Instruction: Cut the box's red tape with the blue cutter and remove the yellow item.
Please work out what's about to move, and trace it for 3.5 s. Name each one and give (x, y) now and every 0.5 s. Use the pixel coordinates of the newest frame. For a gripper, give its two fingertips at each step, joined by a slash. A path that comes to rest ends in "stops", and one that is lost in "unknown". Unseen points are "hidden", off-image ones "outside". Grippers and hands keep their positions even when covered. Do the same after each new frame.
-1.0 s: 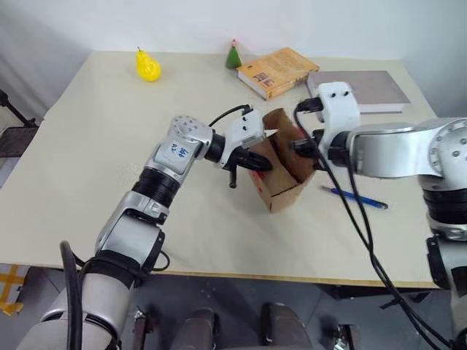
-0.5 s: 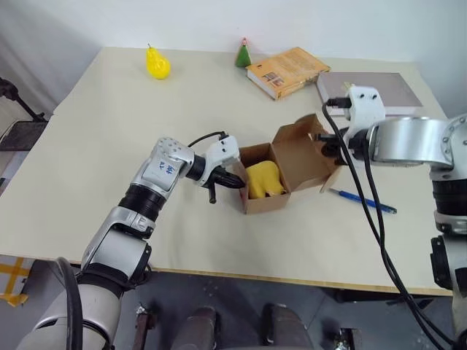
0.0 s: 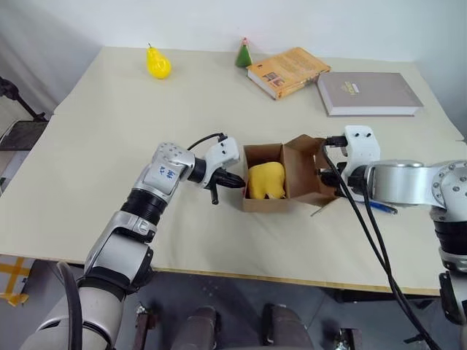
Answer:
cardboard box: (287, 176) (298, 177) (299, 177) (299, 180) (293, 181) (283, 179) stops
yellow plush toy: (266, 182) (267, 184) (267, 184) (267, 181) (232, 164) (166, 148) (133, 168) (140, 163)
left gripper: (245, 184)/(243, 182) (237, 176)/(229, 152) (273, 184)/(266, 157) (271, 184)/(266, 167) (236, 166)/(231, 155) (173, 148)/(166, 141) (142, 176)/(132, 163) (149, 201)/(130, 180)
right gripper: (318, 175)/(318, 171) (324, 176)/(350, 163) (370, 168)/(403, 152) (363, 175)/(396, 155) (365, 174)/(391, 146) (369, 169)/(386, 134) (362, 159)/(374, 126) (374, 174)/(385, 147)

